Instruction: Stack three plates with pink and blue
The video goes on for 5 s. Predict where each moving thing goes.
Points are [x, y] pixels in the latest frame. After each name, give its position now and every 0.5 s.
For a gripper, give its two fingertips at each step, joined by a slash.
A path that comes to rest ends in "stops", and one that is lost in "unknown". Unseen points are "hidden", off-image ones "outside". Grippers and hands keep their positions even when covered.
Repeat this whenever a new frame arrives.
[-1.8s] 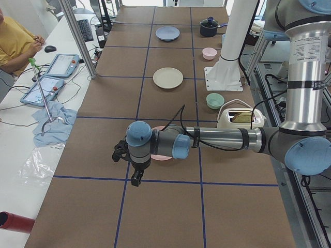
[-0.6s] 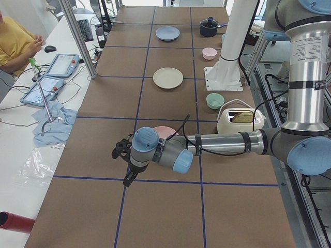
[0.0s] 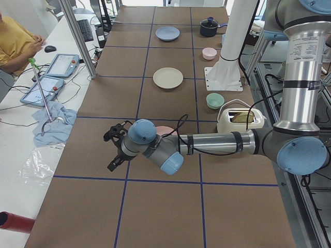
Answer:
pink plate: [162, 143] [162, 143] [162, 143] [162, 143] [162, 140] [163, 136] [160, 125] [159, 112] [161, 93] [163, 75] [165, 74]
robot's left gripper: [114, 167]/[128, 154] [122, 154]/[135, 142] [138, 157]/[146, 143] [143, 165]/[150, 153] [148, 160]/[153, 153] [153, 149]/[153, 149] [151, 137]/[151, 136] [145, 107]/[145, 106] [151, 85]/[152, 85] [159, 82]/[159, 82] [161, 84]/[161, 83]

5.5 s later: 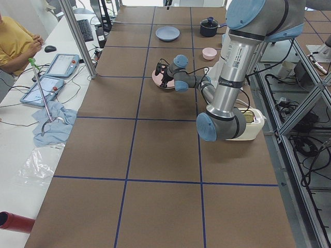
blue plate: [168, 34] [168, 34] [168, 34] [168, 34] [168, 34] [168, 34] [167, 41] [166, 50] [165, 59] [166, 65] [167, 69]
robot's left gripper: [161, 87]/[163, 80] [152, 90]/[158, 81] [150, 93]/[157, 84] [150, 93]/[157, 84] [150, 93]/[157, 84] [150, 93]/[157, 84] [150, 93]/[157, 84] [149, 94]/[156, 85] [139, 103]/[148, 95] stops
robot's right gripper: [167, 13]/[165, 10] [167, 16]/[166, 13] [168, 26]/[168, 22] [169, 30]/[169, 27] [169, 32]/[169, 30] [167, 32]/[167, 31] [162, 32]/[162, 31] [155, 39]/[155, 39] [162, 54]/[162, 54] [166, 61]/[166, 61] [165, 63]/[165, 63]

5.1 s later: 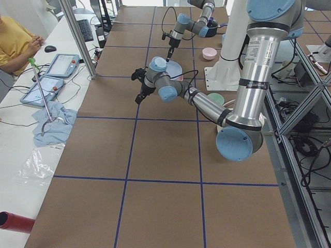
robot's left gripper: [138, 103]/[147, 95] [138, 104]/[147, 95] [138, 116]/[146, 107] [130, 140]/[138, 128] [126, 165]/[136, 151] [133, 177]/[140, 160] [138, 178]/[144, 160] [139, 178]/[145, 160] [139, 181]/[144, 164] stops
robot's right gripper: [165, 63]/[165, 63] [162, 60]/[163, 56] [152, 40]/[152, 36] [154, 19]/[151, 15] [166, 12]/[164, 7] [171, 10]/[170, 5] stops

